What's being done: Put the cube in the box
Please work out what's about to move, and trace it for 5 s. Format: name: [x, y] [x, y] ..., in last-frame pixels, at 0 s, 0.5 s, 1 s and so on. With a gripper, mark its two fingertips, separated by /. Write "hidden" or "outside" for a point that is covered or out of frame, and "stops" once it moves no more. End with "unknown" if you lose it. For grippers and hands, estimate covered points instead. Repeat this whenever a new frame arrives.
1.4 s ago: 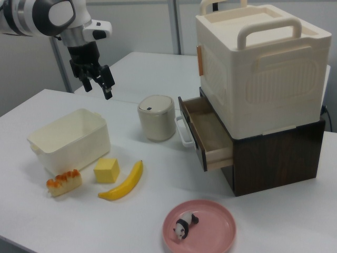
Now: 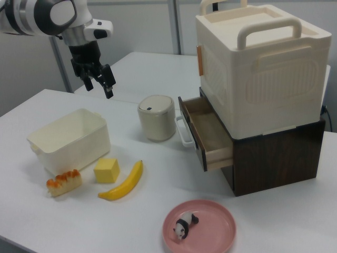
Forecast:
gripper: [111, 98]/[93, 91] [111, 98]/[93, 91] [112, 98]/[93, 91] [111, 98]/[93, 91] [109, 102]/[91, 96] [113, 112]/[93, 106] [114, 120]/[93, 115] [111, 132]/[90, 128] [110, 139]/[89, 135] [112, 144]/[90, 141] [112, 149]/[89, 146]

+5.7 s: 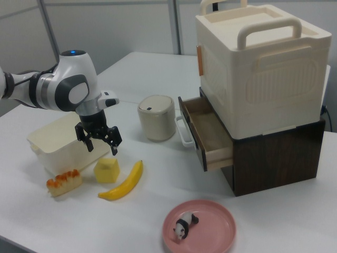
yellow cube: [107, 171] [107, 171] [107, 171] [107, 171] [108, 171] [109, 170] [110, 164] [110, 152] [110, 141] [96, 129] [82, 128]
gripper: [116, 155]/[94, 152] [117, 160]/[94, 157] [119, 164]/[97, 161] [120, 167]/[98, 165] [119, 170]/[100, 168] [117, 170]/[103, 169] [119, 165]/[104, 164] [120, 147]/[107, 146] [118, 141]/[106, 139] [105, 127]/[92, 124] [84, 122]/[72, 119]

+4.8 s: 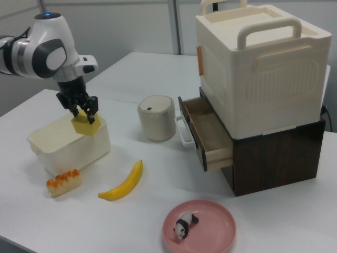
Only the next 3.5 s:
yellow cube: [86, 123] [75, 136] [65, 150] [62, 153] stops
gripper: [94, 123]/[81, 120] [72, 121]/[58, 119] [70, 123]/[48, 119] [72, 123]/[50, 119] [103, 96]/[84, 90] [111, 96]/[93, 88] stops

